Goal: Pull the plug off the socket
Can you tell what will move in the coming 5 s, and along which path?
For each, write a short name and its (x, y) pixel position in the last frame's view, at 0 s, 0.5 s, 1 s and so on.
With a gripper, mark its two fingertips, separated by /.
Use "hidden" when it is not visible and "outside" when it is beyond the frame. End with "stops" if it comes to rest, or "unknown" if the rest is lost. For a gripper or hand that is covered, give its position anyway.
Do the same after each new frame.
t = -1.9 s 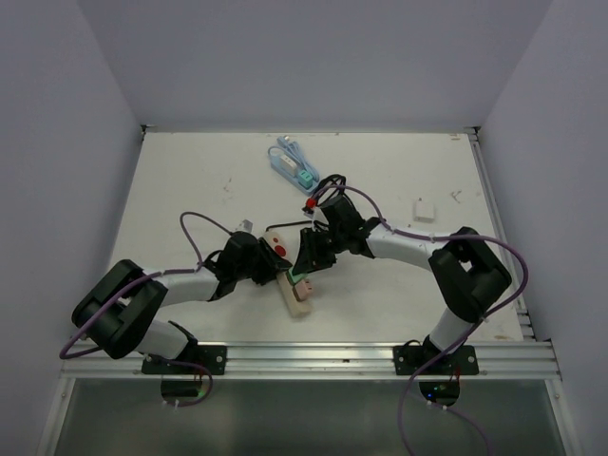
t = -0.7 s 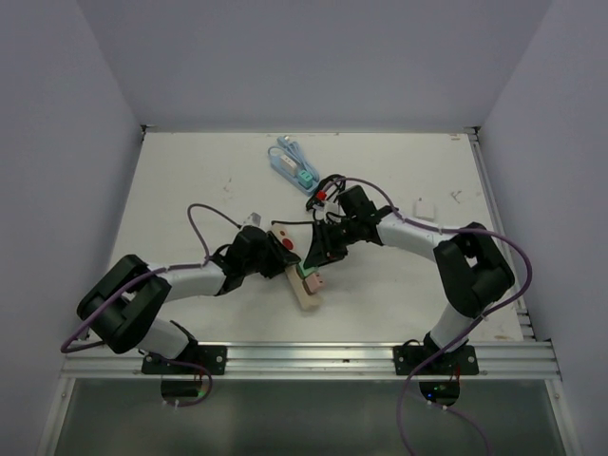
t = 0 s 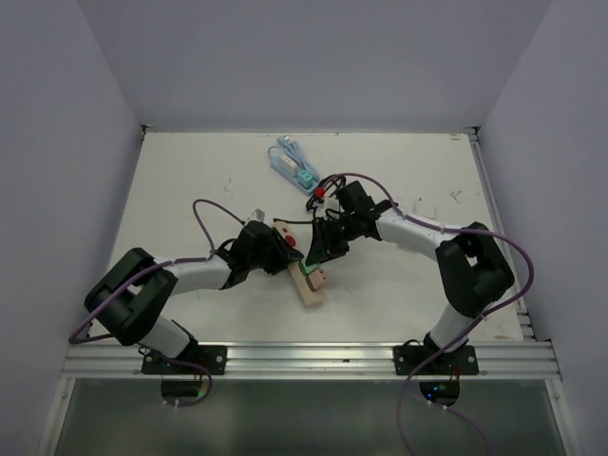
beige power strip with red sockets: (297, 264) (303, 258) (307, 254) (298, 257) (292, 262) stops
green plug adapter: (310, 266) (316, 261) (320, 256) (339, 235) (354, 219) (385, 203) (397, 206) (399, 212) hidden (399, 212) (399, 212)
pink plug adapter: (316, 279) (322, 274) (326, 269) (317, 273) (308, 280) (304, 284) stops
robot's right gripper: (309, 262)/(315, 262) (317, 257)/(322, 257) (318, 254)/(324, 254) (333, 239)/(339, 239) (346, 217)/(352, 217) (394, 195)/(400, 199) (393, 201)/(399, 208) (394, 198)/(413, 213) (346, 213)/(366, 220) (309, 275)/(329, 277) (301, 281)/(319, 283)

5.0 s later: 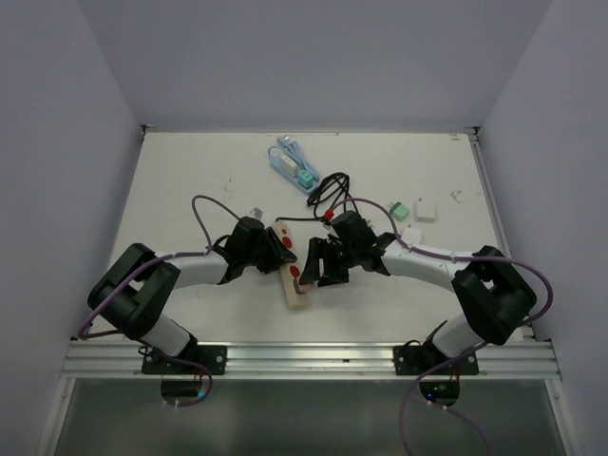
beige power strip with red sockets: (289, 266) (288, 265) (287, 264) (287, 263) (288, 261) (292, 259) (294, 254) (298, 251) (298, 251) (298, 251) (291, 248)
pink plug adapter: (303, 284) (303, 283) (303, 282) (302, 280) (304, 279) (308, 277) (311, 271) (316, 269) (316, 268) (316, 267) (337, 252)
robot's left gripper: (287, 262)/(294, 258) (285, 263)/(292, 258) (278, 272)/(294, 261) (289, 276)/(296, 271) (289, 276)/(296, 271) (293, 273)/(300, 268) (295, 266)/(302, 262) (299, 264)/(306, 260) (299, 265)/(306, 261) (297, 264)/(305, 260) (289, 262)/(297, 258)
robot's right gripper: (300, 282)/(318, 284) (299, 285)/(306, 285) (299, 283)/(306, 283) (298, 282)/(305, 282) (298, 281)/(305, 281) (305, 278)/(312, 278) (310, 271)/(316, 272) (316, 269)/(322, 269) (314, 270)/(321, 270) (313, 268)/(320, 268) (337, 252)/(342, 253)

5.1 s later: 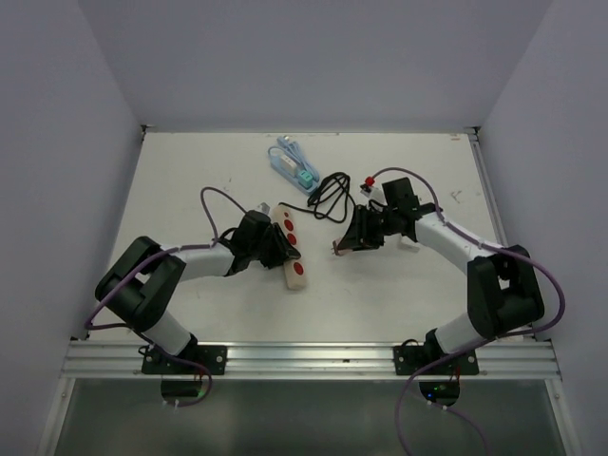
beige power strip with red sockets: (289, 247) (285, 250) (276, 251) (261, 246) (221, 231) (178, 205) stops
pink plug adapter: (343, 247) (382, 238) (390, 237) (394, 242) (394, 242) (394, 242) (394, 242) (394, 242) (394, 242) (394, 242) hidden
robot's left gripper: (288, 262)/(296, 258) (284, 262)/(292, 258) (276, 263)/(284, 259) (269, 261)/(276, 256) (218, 244)/(225, 238) (184, 213)/(189, 206) (181, 214)/(195, 197) (173, 215)/(192, 191) (182, 238)/(207, 221) (183, 236)/(212, 224) (184, 236)/(212, 225)
robot's right gripper: (340, 248)/(346, 249) (377, 237)/(384, 241) (385, 234)/(393, 240) (386, 227)/(406, 242) (390, 224)/(411, 238) (389, 225)/(410, 239) (386, 228)/(407, 241) (365, 232)/(390, 238) (321, 203)/(349, 196) (293, 182)/(318, 171) (299, 196)/(315, 188)

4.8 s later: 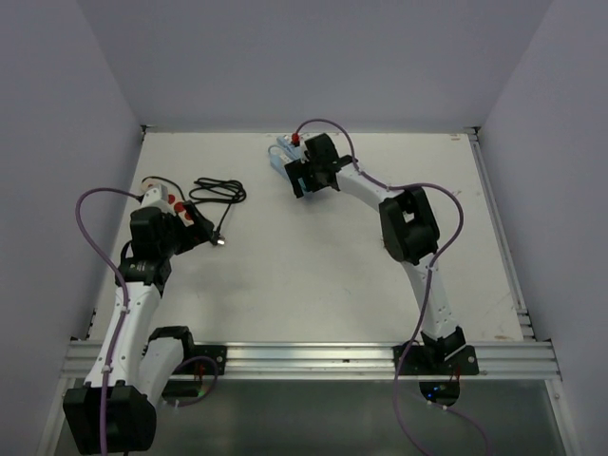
light blue power strip: (294, 175) (294, 177) (300, 211) (286, 249) (282, 260) (282, 260) (281, 260) (280, 259) (277, 264) (275, 267) (275, 268)
teal plug adapter: (303, 178) hidden (313, 216) (302, 255) (298, 266) (298, 266) (298, 265) (296, 266) (292, 271) (289, 276) (288, 278)
white rounded plug adapter: (288, 164) (289, 166) (300, 199) (290, 236) (286, 247) (286, 247) (285, 246) (284, 246) (282, 249) (281, 252) (281, 254)
robot's left gripper: (183, 236)/(212, 224) (183, 236)/(211, 224) (190, 242)/(217, 230) (217, 267)/(237, 251) (251, 283)/(270, 267) (268, 276)/(284, 260) (274, 277)/(287, 263) (275, 272)/(285, 262) (277, 271)/(282, 266) (272, 275)/(277, 271) (272, 277)/(278, 272)
robot's right gripper: (296, 193)/(318, 182) (302, 195)/(313, 189) (309, 231)/(321, 227) (296, 272)/(307, 271) (291, 284)/(302, 284) (291, 284)/(301, 283) (289, 283)/(300, 282) (288, 283)/(299, 282) (287, 289)/(303, 286) (282, 276)/(301, 272) (280, 281)/(297, 278)

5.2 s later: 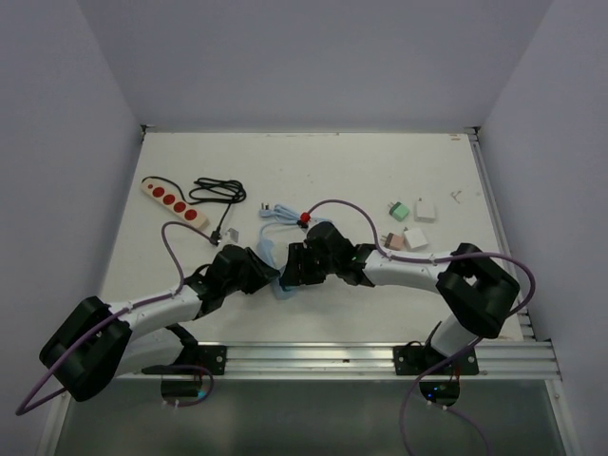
light blue power strip: (275, 269) (276, 271) (287, 265) (289, 264) (280, 266) (278, 267) (278, 268) (284, 269) stops
teal plug adapter: (289, 279) (291, 281) (301, 276) (306, 274) (336, 263) (360, 251) (375, 242) (376, 244) hidden hidden hidden
white rounded plug adapter: (281, 255) (282, 256) (292, 251) (294, 250) (287, 253) (285, 253) (286, 255) (291, 257) (295, 258) stops
robot's left gripper: (273, 277)/(278, 273) (272, 279)/(278, 275) (281, 273)/(286, 269) (284, 272)/(290, 268) (276, 273)/(282, 269) (271, 275)/(277, 271) (273, 276)/(279, 272) (278, 276)/(284, 274) (281, 277)/(287, 275) stops
robot's right gripper: (281, 283)/(293, 281) (287, 283)/(294, 283) (299, 275)/(305, 275) (304, 274)/(310, 274) (324, 268)/(331, 269) (364, 240)/(371, 244) (365, 235)/(381, 246) (355, 237)/(376, 246) (300, 256)/(322, 261) (292, 260)/(298, 261) (293, 260)/(296, 261)

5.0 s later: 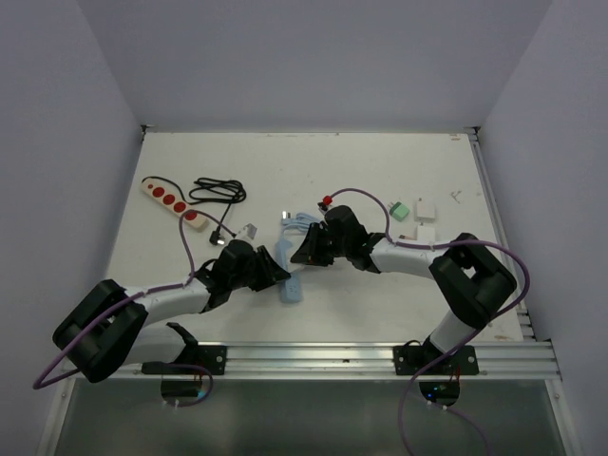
light blue power strip: (288, 271) (289, 272) (290, 272) (290, 272) (287, 271) (276, 256) (270, 230) (267, 218) stops
white rounded plug adapter: (297, 259) (299, 261) (301, 261) (324, 261) (359, 260) (373, 269) stops
robot's left gripper: (283, 279)/(289, 276) (287, 287)/(293, 284) (288, 287)/(294, 284) (290, 289)/(295, 286) (287, 288)/(293, 284) (278, 272)/(283, 267) (277, 244)/(282, 240) (263, 231)/(279, 216) (236, 248)/(257, 231) (152, 189)/(186, 174) (37, 216)/(74, 194)
robot's right gripper: (293, 260)/(296, 261) (291, 260)/(295, 261) (294, 260)/(297, 260) (308, 245)/(311, 246) (354, 242)/(357, 244) (369, 265)/(373, 267) (371, 260)/(389, 270) (381, 241)/(404, 250) (405, 228)/(437, 236) (467, 218)/(510, 229) (536, 244)/(586, 258)

